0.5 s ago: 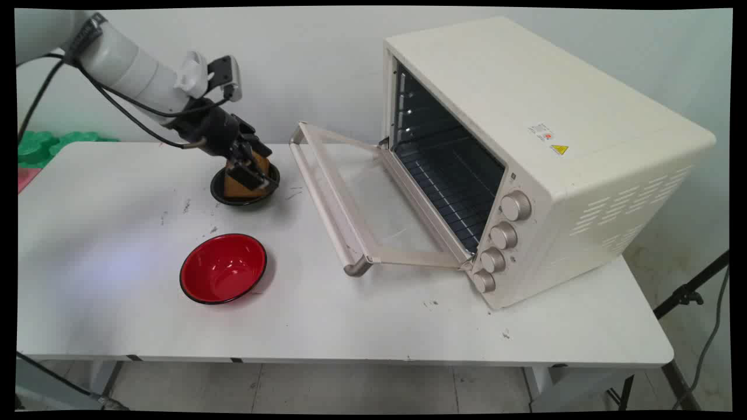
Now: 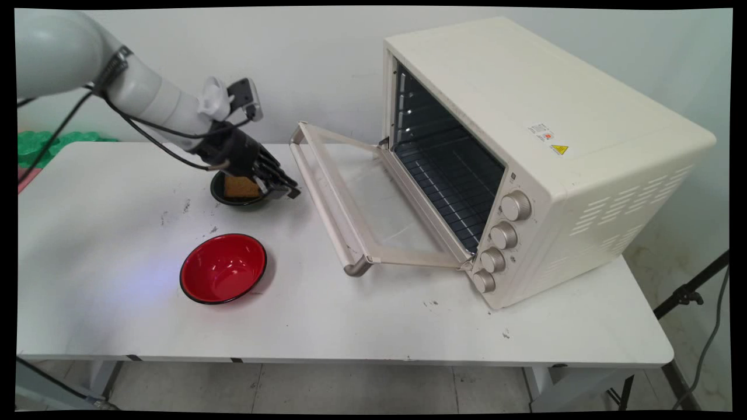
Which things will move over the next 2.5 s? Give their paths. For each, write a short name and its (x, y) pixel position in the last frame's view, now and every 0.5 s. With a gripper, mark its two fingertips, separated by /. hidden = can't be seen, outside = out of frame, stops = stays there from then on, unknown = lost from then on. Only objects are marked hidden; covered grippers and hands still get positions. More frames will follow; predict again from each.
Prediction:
oven door with glass window: (373, 202) (373, 202) (376, 196) (398, 183) (424, 170) (438, 163)
robot gripper: (294, 196)/(299, 191) (308, 205)/(313, 201) (331, 200)/(335, 196) (345, 180)/(350, 175) (358, 158)/(363, 152) (365, 146)/(370, 140)

